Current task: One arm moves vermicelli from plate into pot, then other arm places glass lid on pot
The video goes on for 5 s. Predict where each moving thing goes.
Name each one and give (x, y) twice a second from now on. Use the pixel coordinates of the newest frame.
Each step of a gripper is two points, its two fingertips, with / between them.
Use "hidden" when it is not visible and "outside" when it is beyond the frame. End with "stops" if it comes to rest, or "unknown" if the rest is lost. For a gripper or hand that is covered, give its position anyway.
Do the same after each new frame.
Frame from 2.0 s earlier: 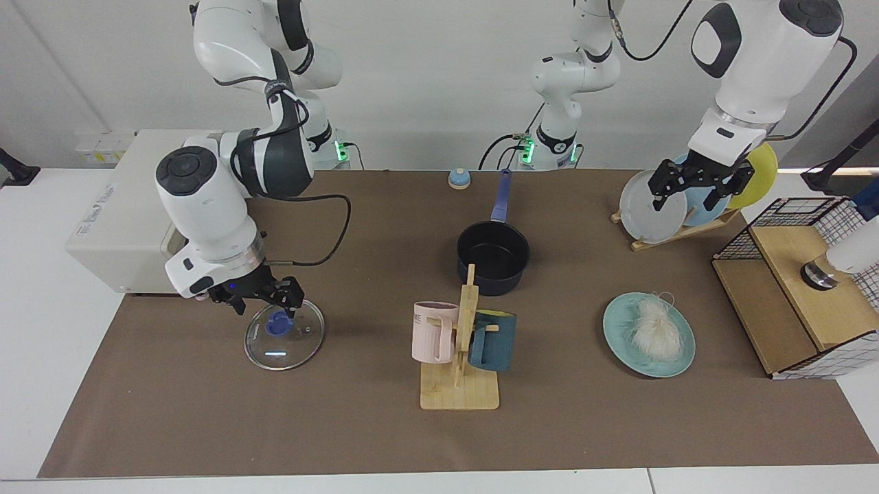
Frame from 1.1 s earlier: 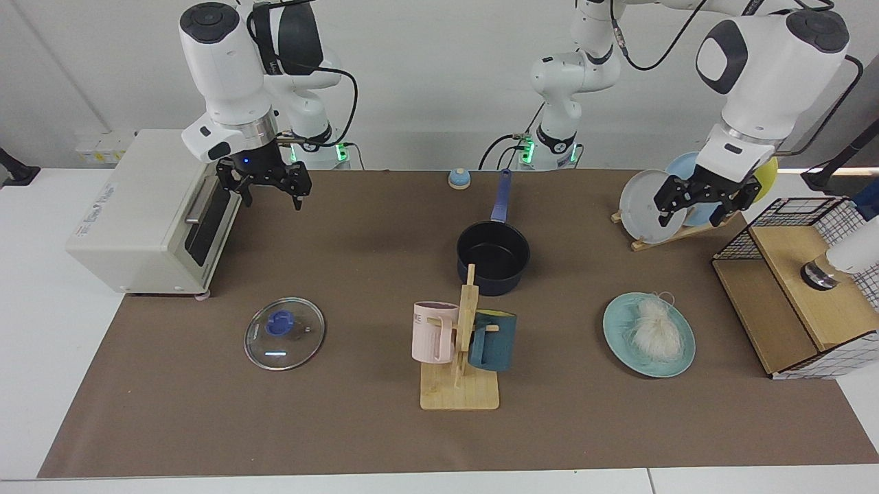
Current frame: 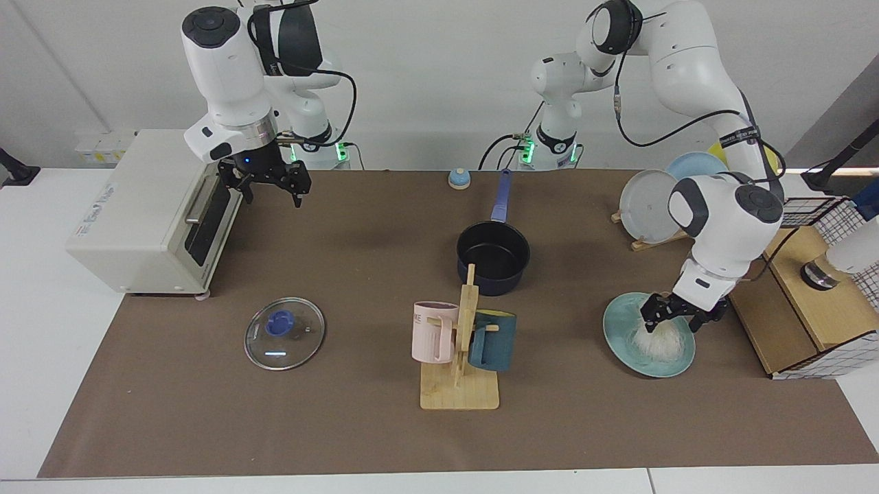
white vermicelli bundle: (658, 333) (659, 335) (661, 339) (665, 339) (643, 300) (562, 269) (502, 254) (495, 257) stops
robot's left gripper: (650, 329)/(690, 329) (639, 332)/(677, 332) (639, 339)/(668, 339) (649, 339)/(668, 339) (640, 299)/(660, 300) (540, 260)/(559, 258) (489, 252)/(507, 250) (483, 256)/(508, 255) (533, 257)/(573, 255) (604, 237)/(647, 234) (635, 214)/(681, 212)
robot's right gripper: (253, 202)/(298, 205) (253, 202)/(298, 205) (253, 202)/(298, 205) (251, 213)/(297, 216) (242, 274)/(286, 277) (257, 322)/(299, 325) (264, 323)/(303, 326) (263, 318)/(302, 321) (262, 322)/(301, 325) (267, 327)/(294, 328) (268, 328)/(294, 329)

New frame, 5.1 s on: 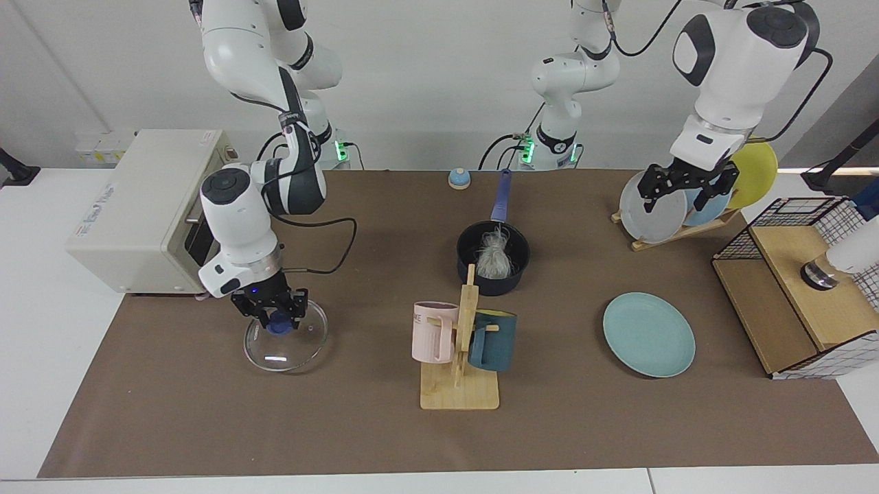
glass lid with blue knob: (286, 335) (309, 265) (394, 225) (459, 207) (494, 237) (494, 237) (493, 240) (492, 244) stops
robot's right gripper: (269, 325)/(296, 326) (292, 254)/(321, 255) (384, 212)/(410, 215) (451, 195)/(476, 199) (484, 225)/(509, 229) (485, 225)/(509, 228) (482, 231)/(506, 234) (482, 234)/(507, 237) stops

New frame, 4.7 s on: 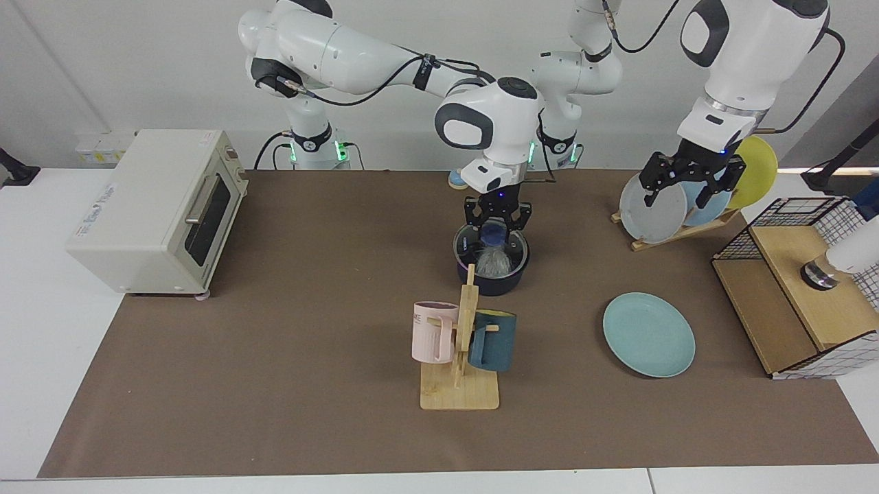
robot's right gripper: (480, 238)/(505, 241) (481, 238)/(505, 241) (481, 238)/(505, 241) (481, 238)/(505, 241) (477, 235)/(513, 238) (473, 240)/(511, 243) (474, 266)/(487, 269) (472, 266)/(473, 266) (472, 265)/(473, 265) (466, 249)/(467, 249) (426, 226)/(427, 226)

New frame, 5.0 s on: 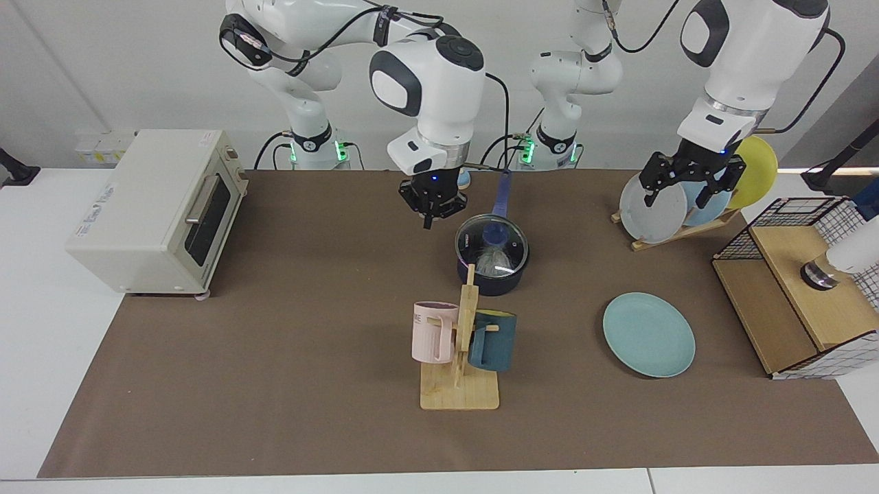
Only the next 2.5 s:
robot's right gripper: (427, 226)/(427, 226) (331, 210)/(342, 211) (273, 212)/(308, 217) (267, 211)/(312, 215) (266, 211)/(310, 216) (262, 205)/(307, 209)

